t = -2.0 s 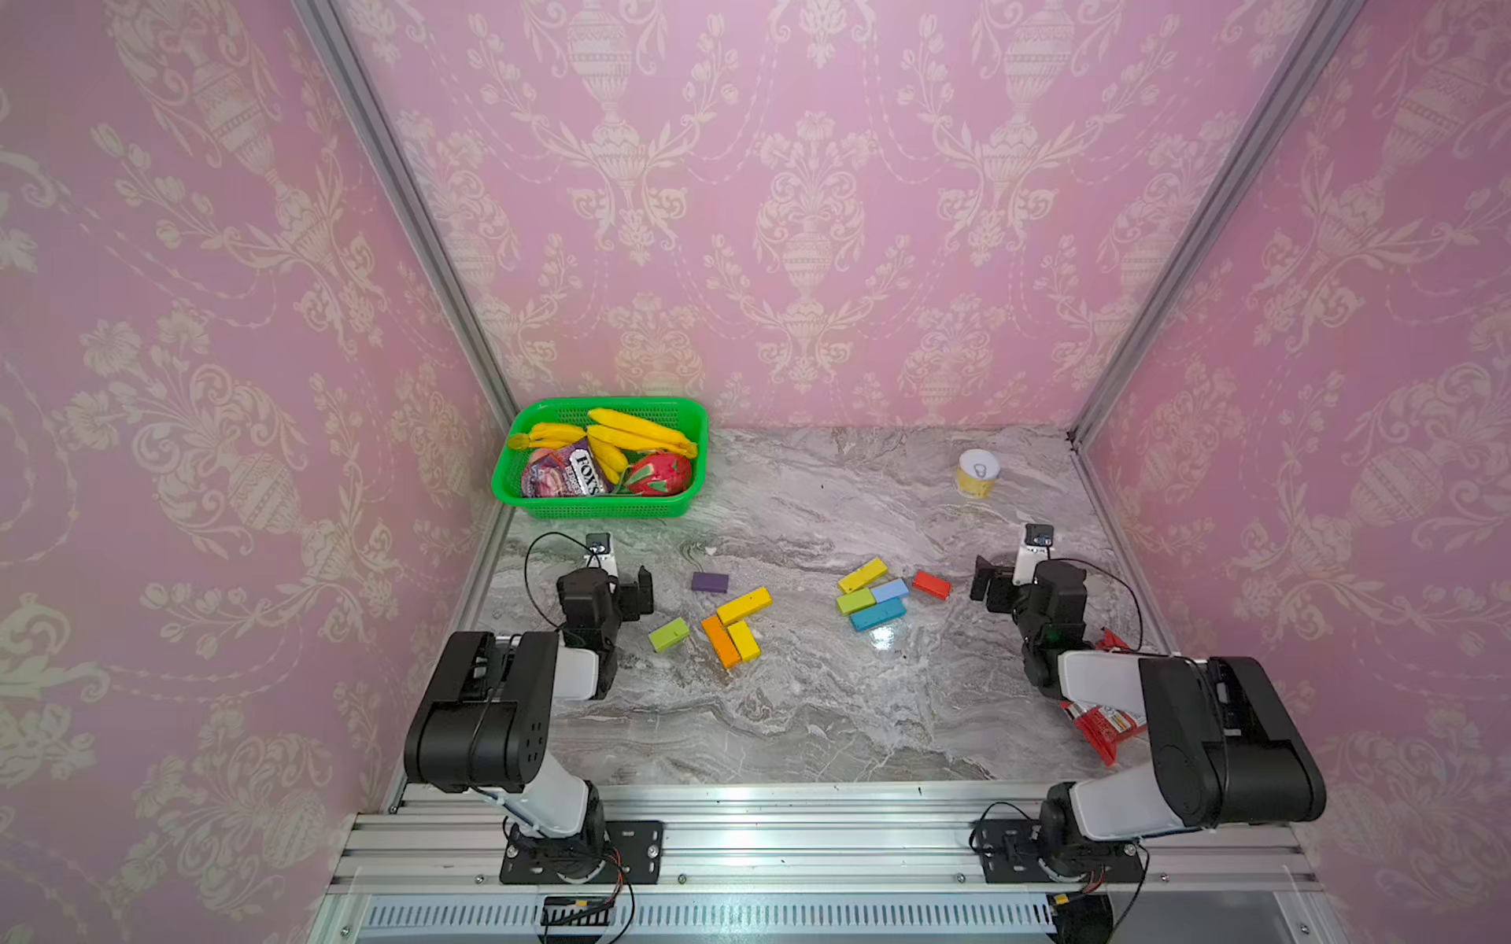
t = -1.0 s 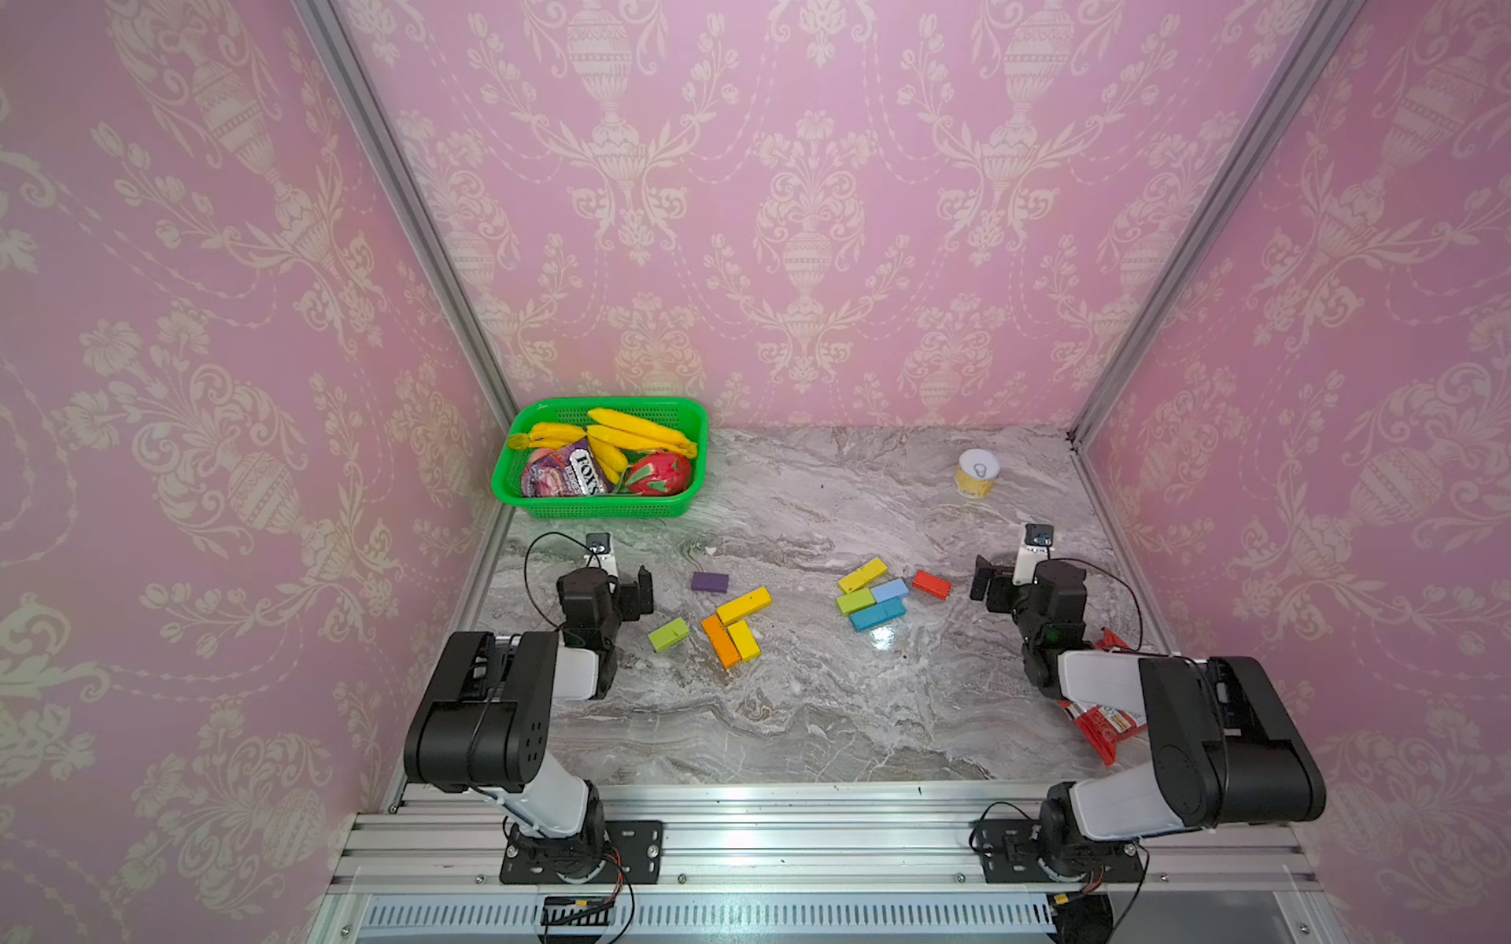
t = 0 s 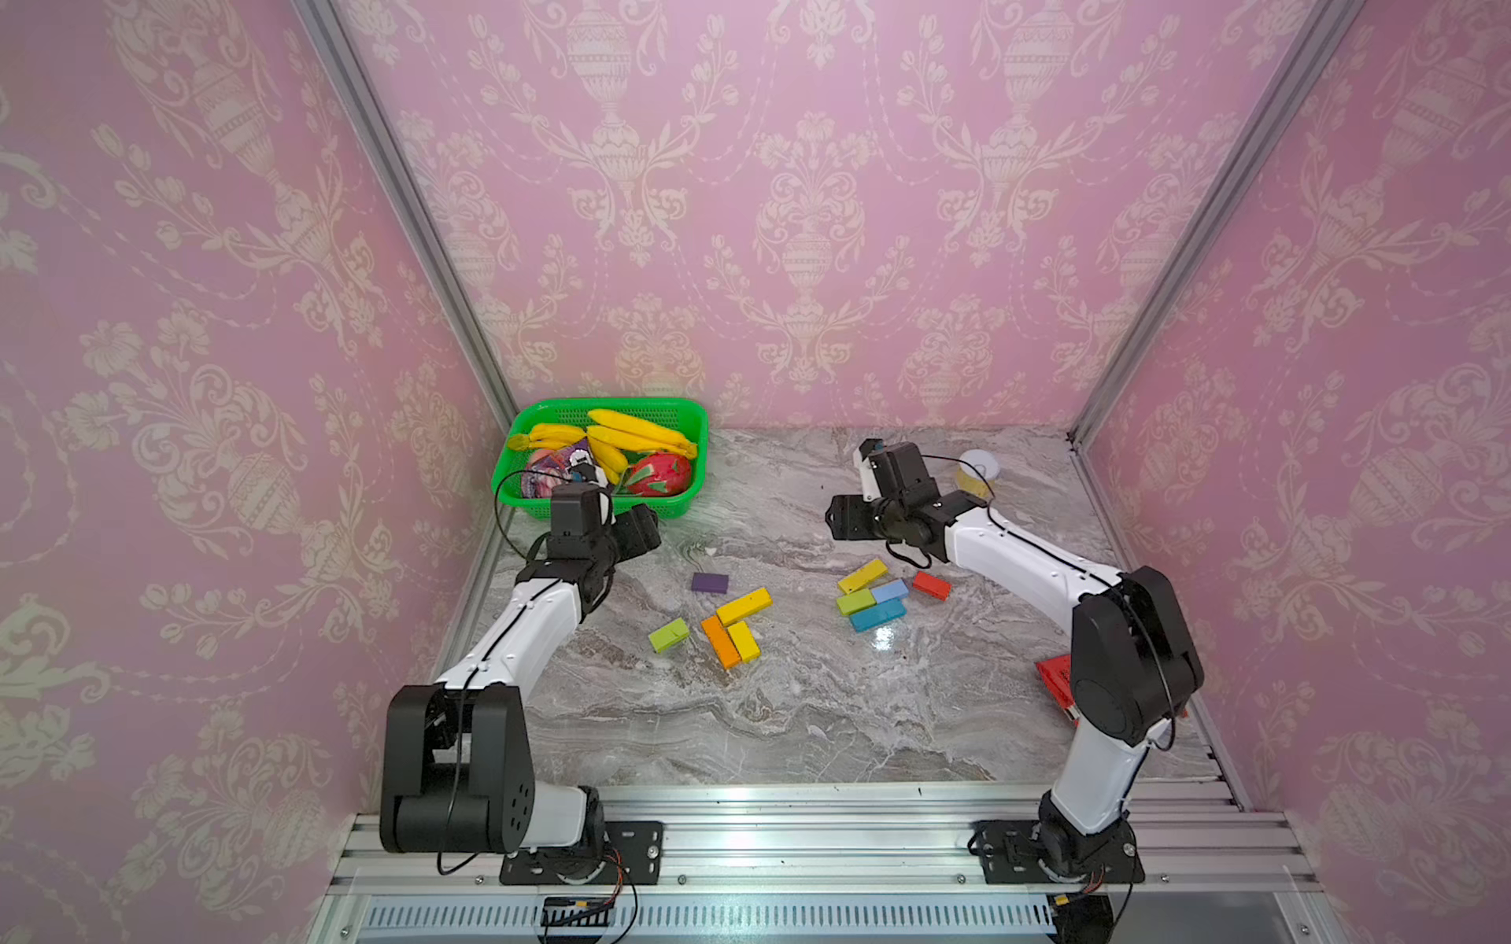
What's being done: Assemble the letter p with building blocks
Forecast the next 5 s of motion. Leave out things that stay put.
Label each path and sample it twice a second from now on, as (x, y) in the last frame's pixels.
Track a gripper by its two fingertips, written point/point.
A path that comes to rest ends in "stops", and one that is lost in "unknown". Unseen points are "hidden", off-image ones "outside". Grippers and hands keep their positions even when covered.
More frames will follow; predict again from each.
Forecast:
long yellow block: (744, 607) (744, 607) (744, 607) (744, 607) (744, 607) (744, 607) (747, 601) (766, 581) (770, 571) stops
left gripper: (649, 507)/(609, 498) (687, 540)/(659, 524) (677, 534)/(646, 522) (660, 551)/(627, 537) (658, 558)/(625, 542) (657, 563)/(626, 548) (658, 570)/(629, 556) (664, 572)/(636, 557) (677, 565)/(654, 547) (686, 559)/(665, 542) (693, 547)/(668, 526)
right gripper: (826, 522)/(843, 498) (758, 566)/(770, 540) (768, 610)/(752, 587) (769, 617)/(757, 595) (755, 620)/(745, 597) (753, 621)/(745, 597) (759, 613)/(756, 591) (775, 593)/(775, 571) (780, 582)/(780, 561) (776, 582)/(776, 558) (757, 574)/(751, 549)

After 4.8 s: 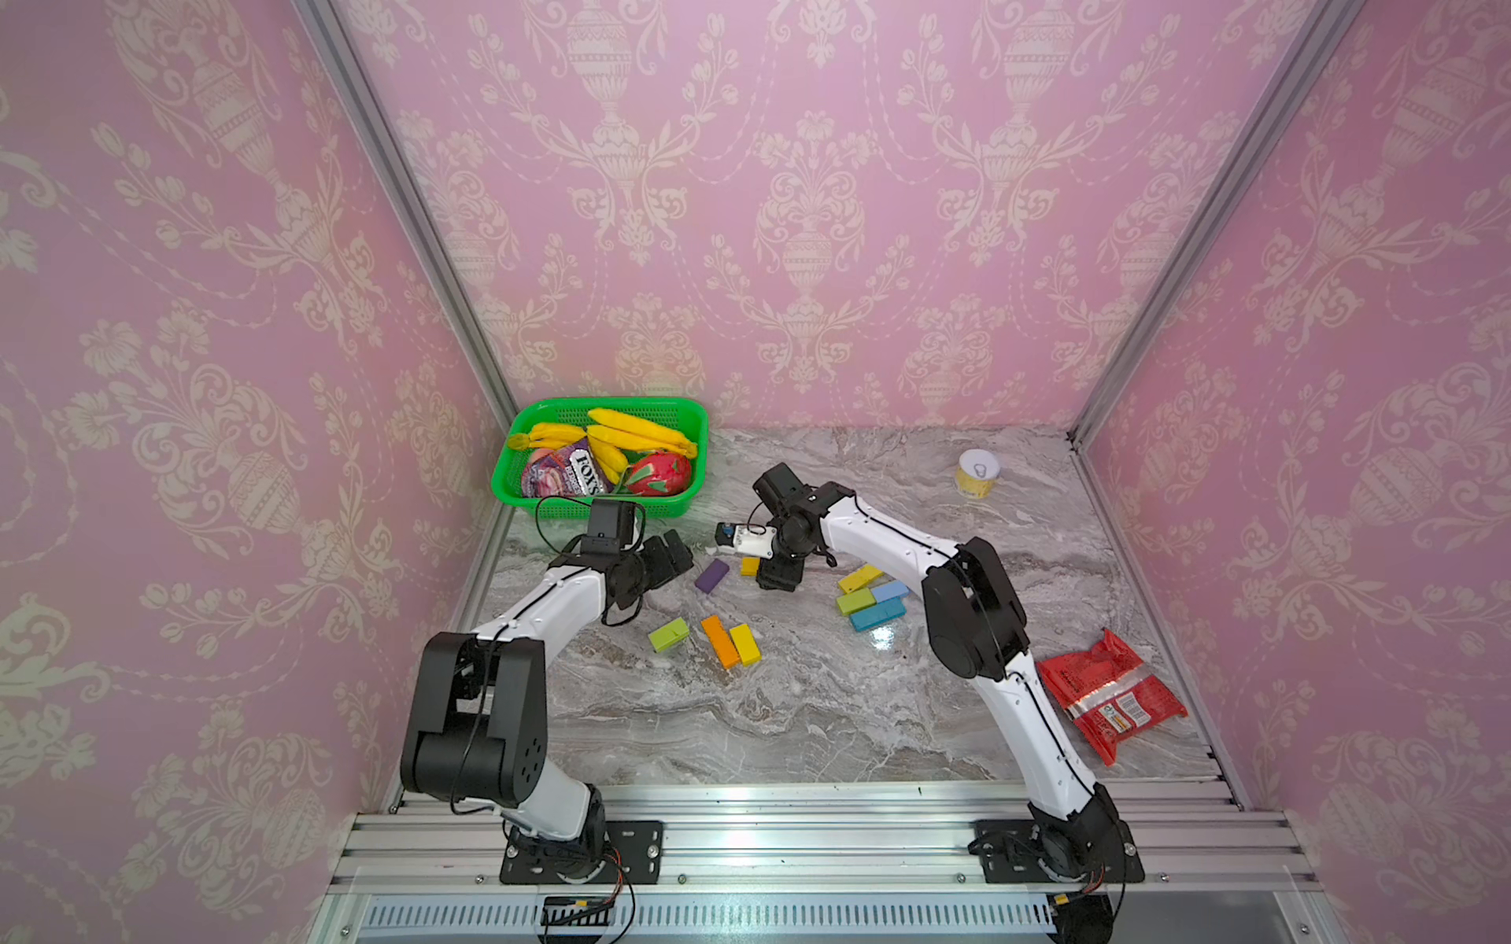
purple block: (711, 576) (711, 576) (711, 576) (711, 576) (710, 577) (705, 580) hidden hidden hidden (798, 621) (789, 590)
left gripper: (692, 552)/(668, 531) (694, 538)/(668, 519) (665, 533)/(637, 513) (642, 529)/(612, 507) (643, 531)/(613, 510) (646, 543)/(618, 522) (652, 548)/(626, 528) (659, 552)/(634, 533) (679, 553)/(656, 533) (715, 550)/(695, 528) (725, 545)/(711, 519)
right gripper: (774, 588)/(774, 559) (732, 555)/(715, 533) (711, 570)/(704, 546) (694, 582)/(694, 556) (692, 578)/(695, 553) (694, 590)/(698, 566) (703, 603)/(706, 579) (714, 615)/(715, 592) (739, 624)/(741, 601) (774, 624)/(779, 603) (772, 599)/(777, 578)

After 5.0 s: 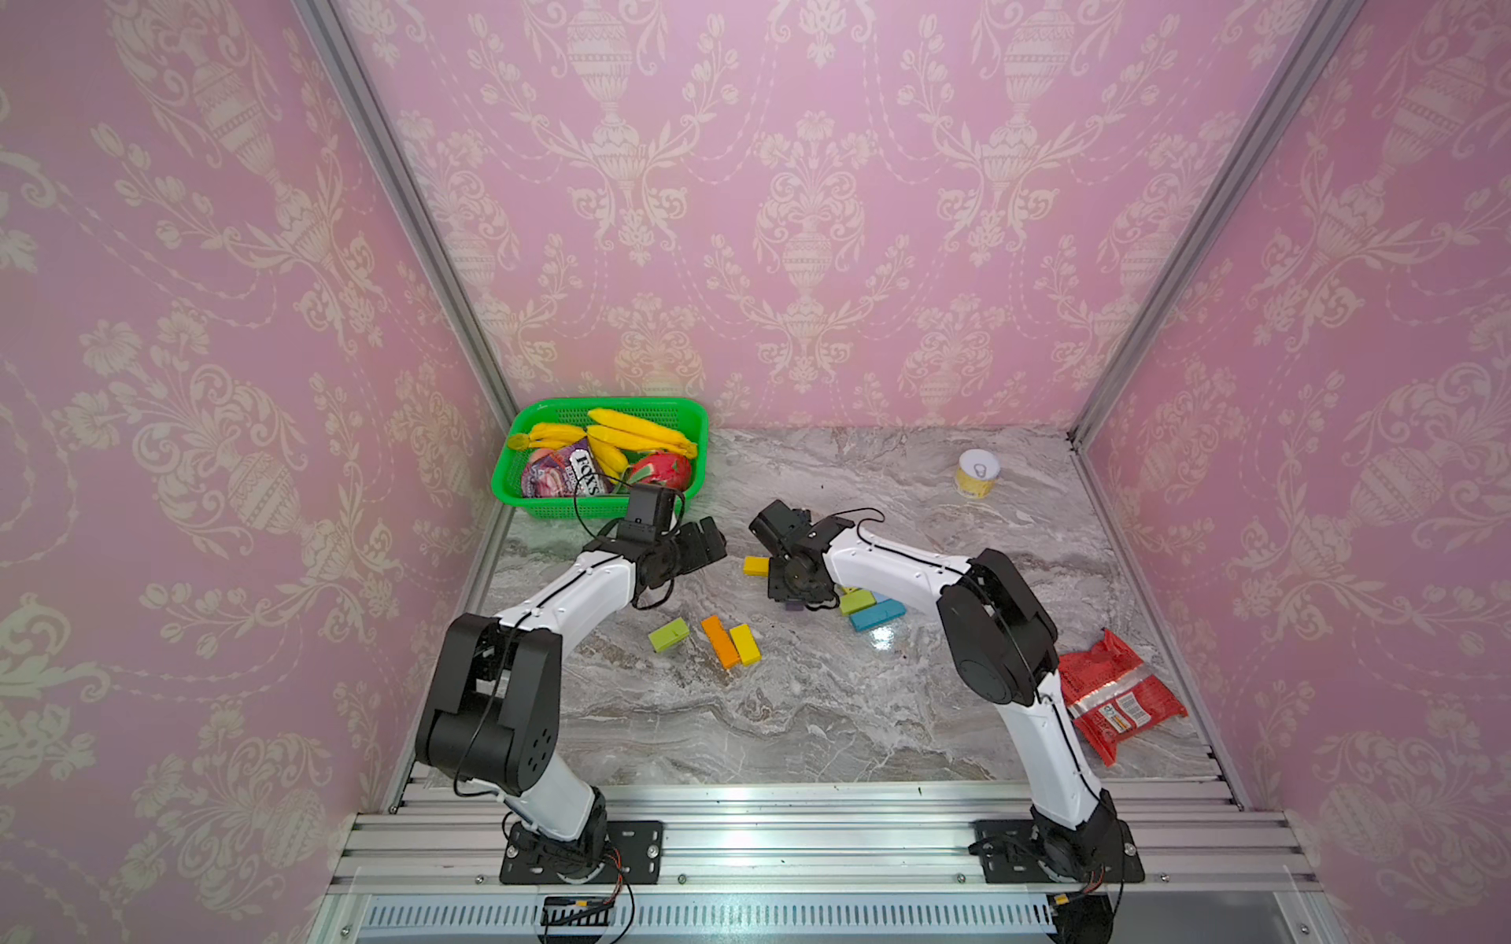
right gripper: (772, 599)/(777, 578) (761, 590)/(766, 569) (767, 591)/(771, 569) (772, 592)/(777, 569) (800, 545)/(800, 524) (803, 550)/(805, 531) stops

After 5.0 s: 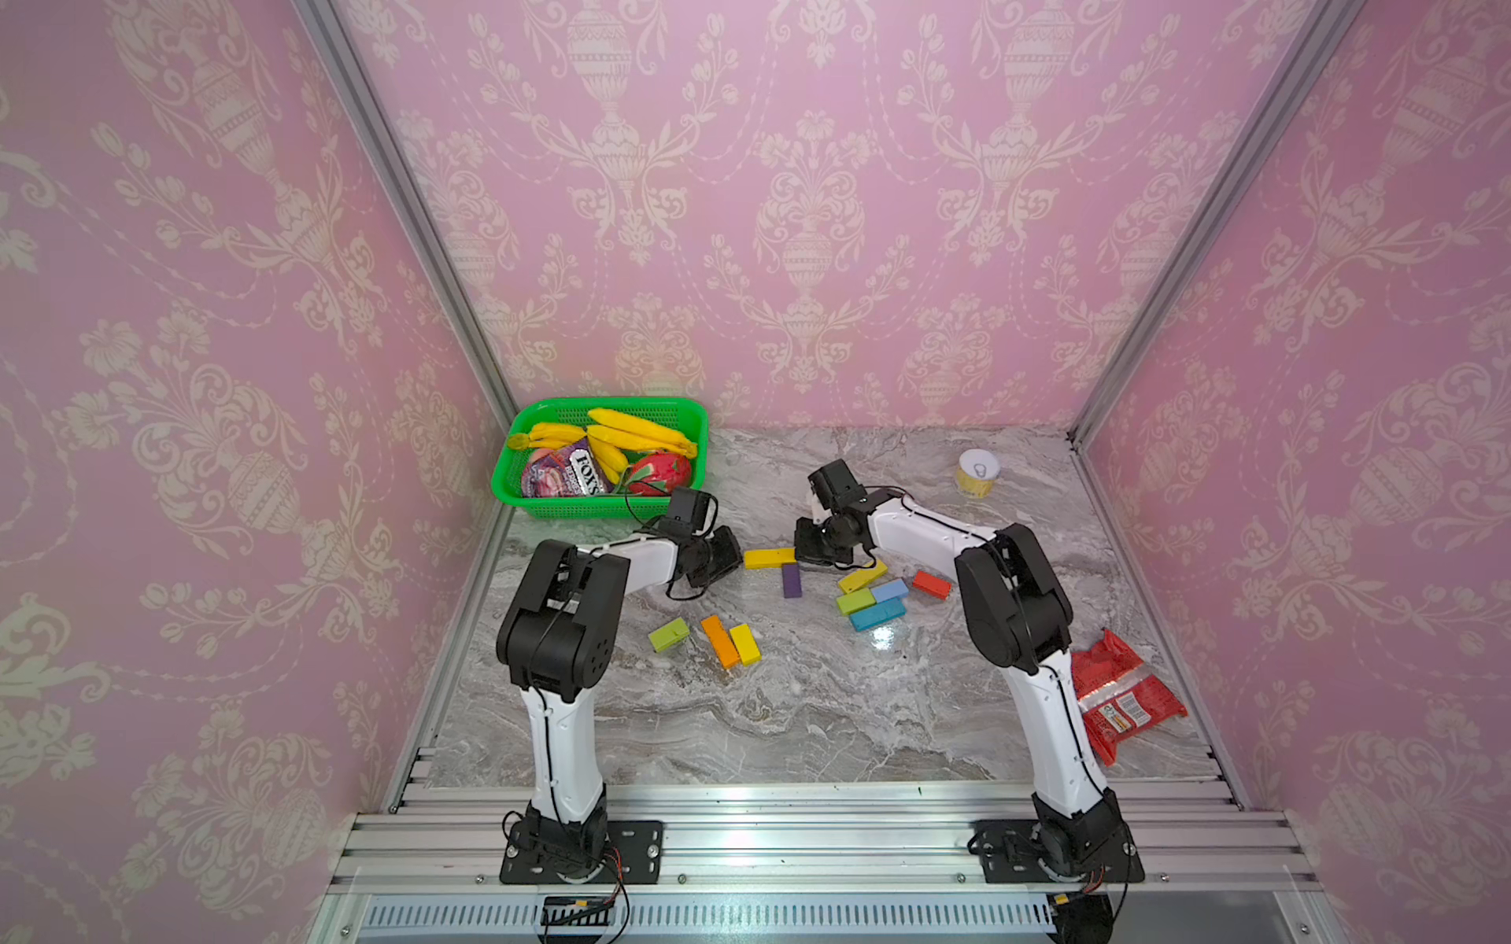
left gripper: (744, 557)/(730, 531) (728, 556)/(714, 530) (711, 556)/(696, 530) (688, 569)/(671, 546) (682, 573)/(666, 550) (682, 573)/(666, 550) (681, 573)/(664, 550) (680, 573)/(663, 550) (680, 573)/(663, 550) (676, 570)/(658, 547) (667, 561)/(646, 541)
right gripper: (796, 559)/(798, 540) (791, 573)/(792, 553) (787, 586)/(787, 565) (797, 584)/(797, 563) (803, 575)/(803, 554) (800, 577)/(800, 555) (796, 574)/(796, 553) (796, 573)/(796, 552) (799, 576)/(799, 554) (789, 586)/(787, 563) (754, 627)/(745, 602)

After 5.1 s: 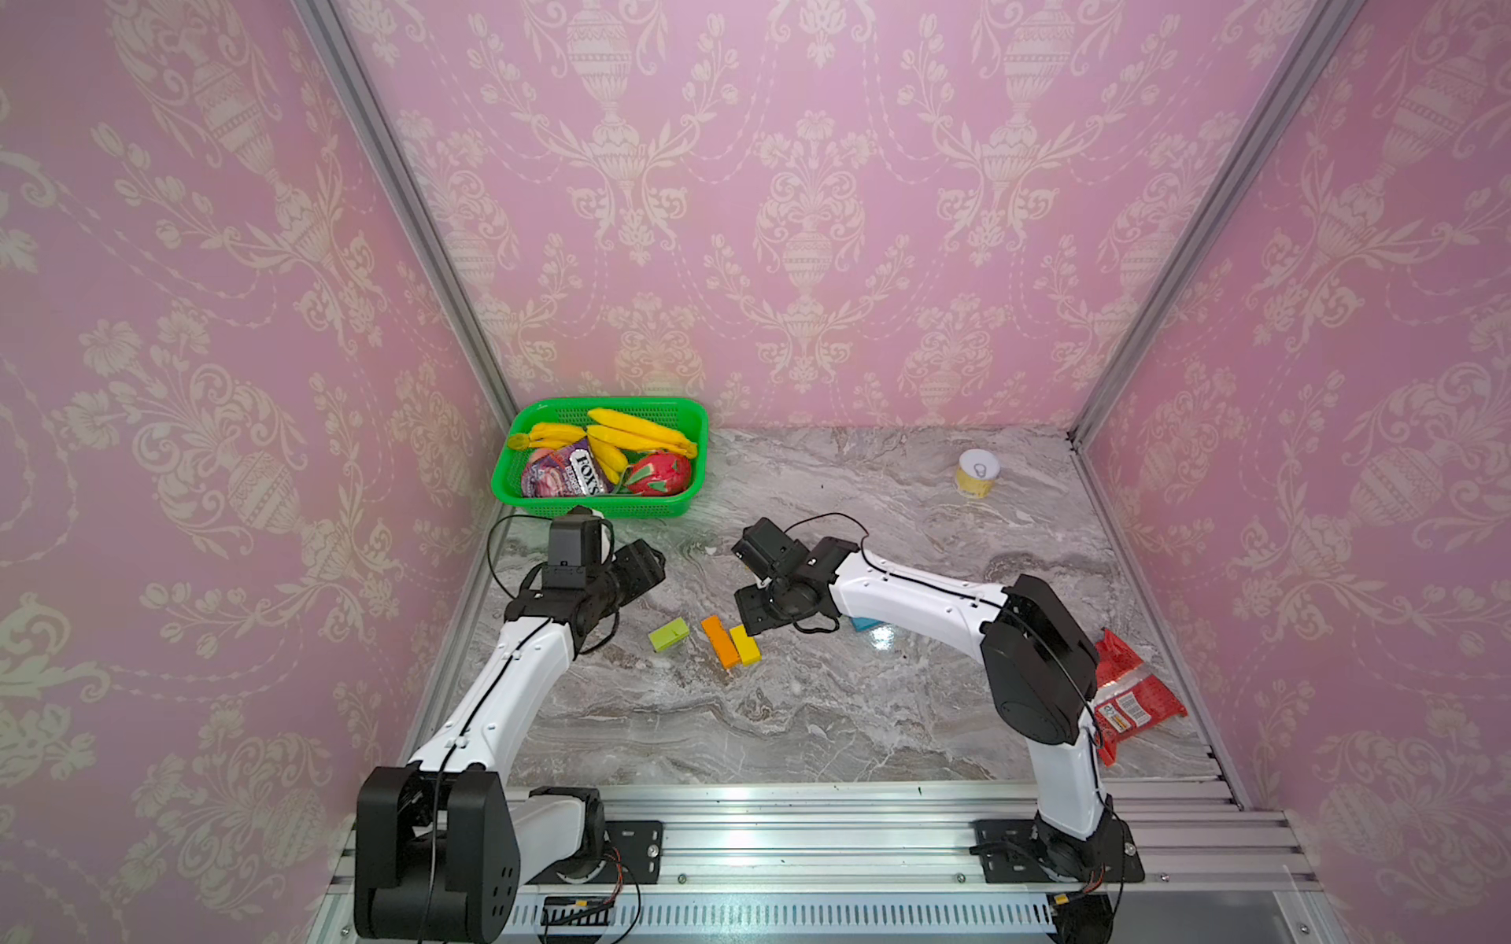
short yellow block: (746, 644) hidden (746, 644) hidden hidden hidden hidden (751, 592) stops
left gripper: (666, 559)/(645, 540) (666, 566)/(645, 548) (663, 566)/(642, 548) (665, 567)/(645, 548) (667, 568)/(647, 549) (668, 569)/(649, 550) (677, 574)/(658, 555) (706, 586)/(691, 564) (727, 588)/(717, 564) (736, 592)/(727, 566) (741, 589)/(732, 563)
right gripper: (748, 635)/(739, 609) (744, 661)/(734, 635) (737, 661)/(730, 637) (737, 643)/(731, 621) (737, 626)/(733, 604) (737, 609)/(734, 588) (735, 604)/(732, 583) (748, 598)/(746, 576) (753, 610)/(753, 589) stops

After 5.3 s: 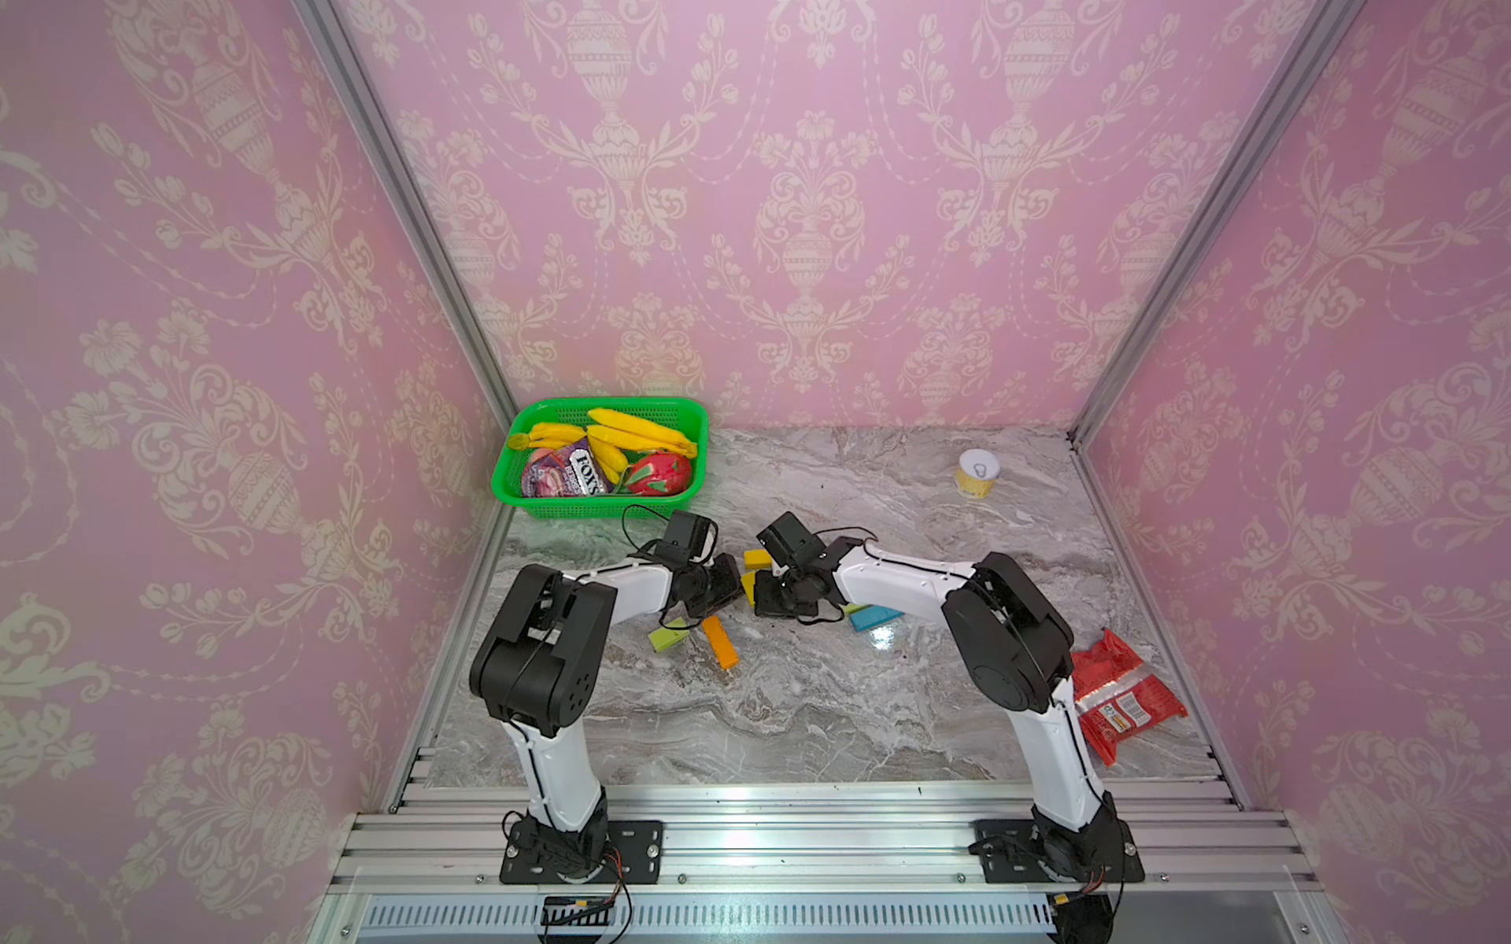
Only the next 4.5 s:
right gripper: (758, 616)/(758, 595) (756, 615)/(756, 594) (752, 613)/(753, 592) (753, 611)/(755, 590) (767, 603)/(768, 582) (786, 588)/(788, 567) stops

